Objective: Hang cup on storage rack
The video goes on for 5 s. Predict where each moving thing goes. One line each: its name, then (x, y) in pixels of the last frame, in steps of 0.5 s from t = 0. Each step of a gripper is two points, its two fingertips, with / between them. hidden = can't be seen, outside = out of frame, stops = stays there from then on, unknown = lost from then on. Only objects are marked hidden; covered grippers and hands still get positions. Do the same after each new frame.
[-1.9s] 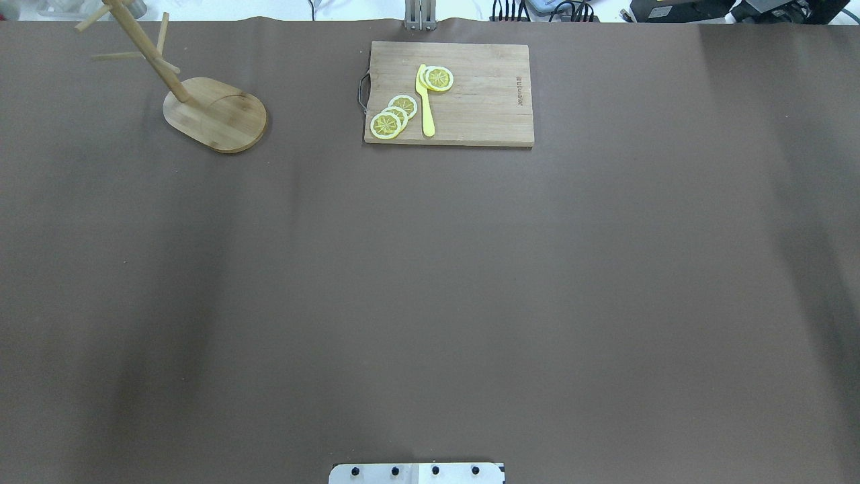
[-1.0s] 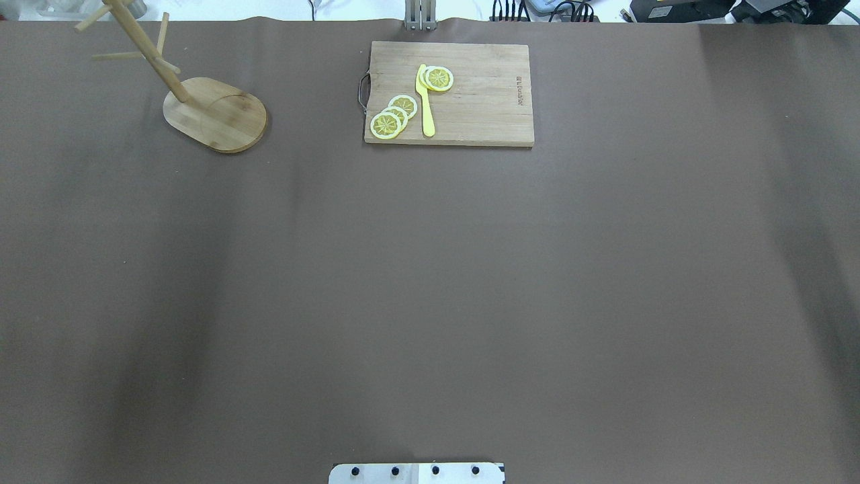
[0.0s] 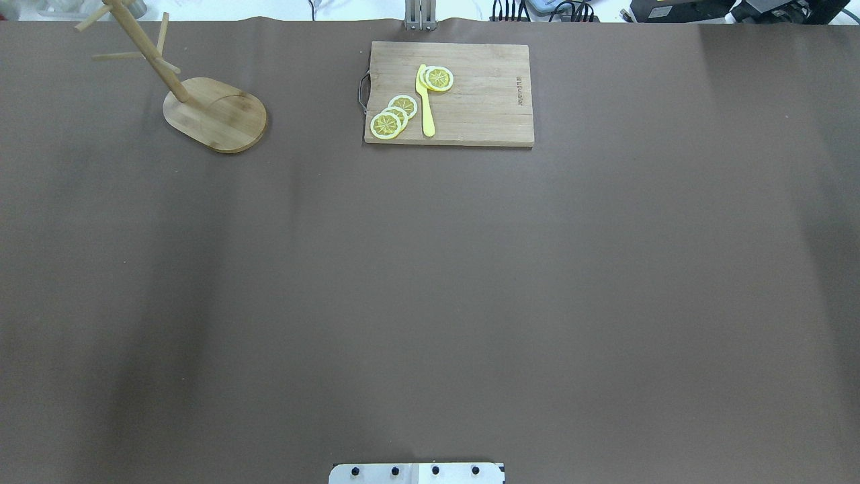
robot's right gripper: outside outside outside outside outside outside outside outside outside outside (827, 155)/(829, 156)

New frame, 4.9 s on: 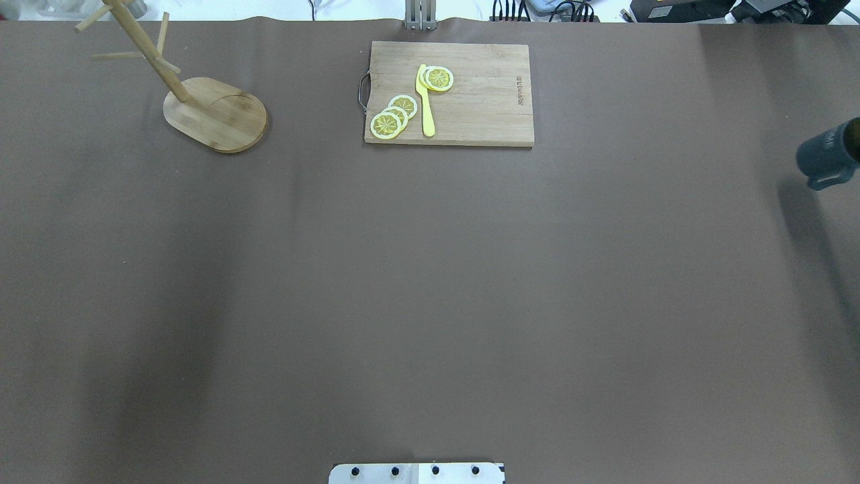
blue mug: (833, 152) (688, 159) (573, 194) (475, 233) (446, 252) (426, 255) (419, 253) stops
robot's left gripper: outside outside outside outside outside outside outside outside/(25, 173) (176, 161)/(203, 195) (334, 232)/(363, 268) (366, 253)/(396, 289)
robot's right gripper: (859, 154)/outside (709, 164)/(711, 164) (574, 191)/(576, 192) (496, 244)/(498, 244) (461, 268)/(463, 268) (445, 267)/(447, 268) (428, 257)/(450, 270) (477, 210)/(526, 241) (590, 187)/(642, 208) (657, 177)/(710, 191) (732, 166)/(785, 172)

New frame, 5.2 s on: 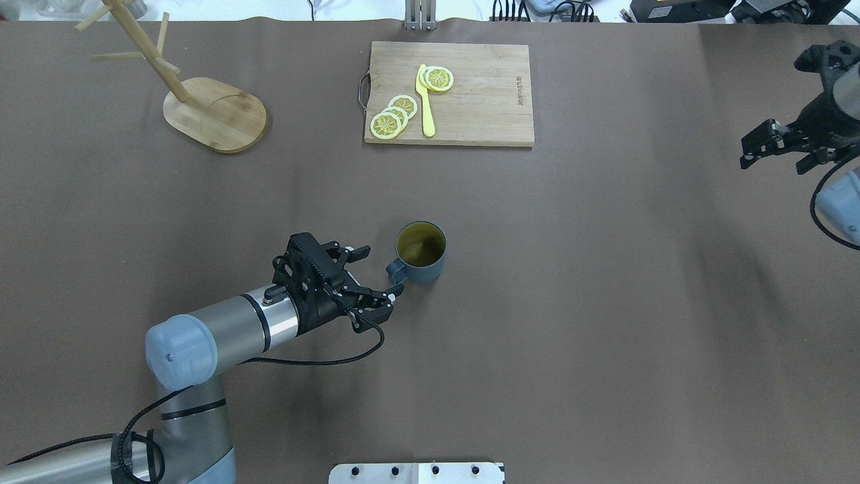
blue mug: (419, 253) (419, 253) (419, 253) (419, 253) (417, 250) (391, 210) (363, 167) (281, 72) (255, 38) hidden hidden
robot's left gripper: (372, 252)/(402, 287) (374, 254)/(403, 286) (376, 253)/(401, 281) (380, 253)/(403, 278) (391, 260)/(401, 271) (391, 252)/(399, 260) (337, 184)/(345, 188) (256, 91)/(260, 87) (211, 23)/(211, 11) outside outside
robot's right gripper: (759, 166)/(812, 170) (787, 169)/(841, 171) (792, 173)/(845, 175) (793, 175)/(847, 177) (794, 177)/(847, 179) (794, 177)/(847, 179) (795, 176)/(849, 178) (800, 180)/(855, 182) (805, 183)/(859, 186) stops

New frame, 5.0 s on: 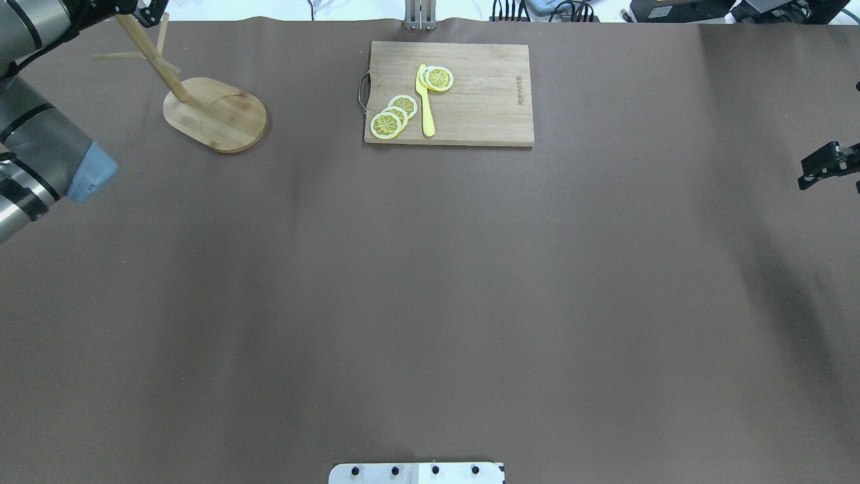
robot's left gripper: outside outside outside (157, 8)/outside (152, 12)/outside (152, 23)/outside (146, 36)/outside (58, 45)/outside outside outside outside
robot's right gripper: (808, 187)/outside (808, 187)/outside (808, 187)/outside (807, 186)/outside (807, 185)/outside (805, 184)/outside (807, 176)/outside (823, 158)/outside (854, 147)/outside outside outside

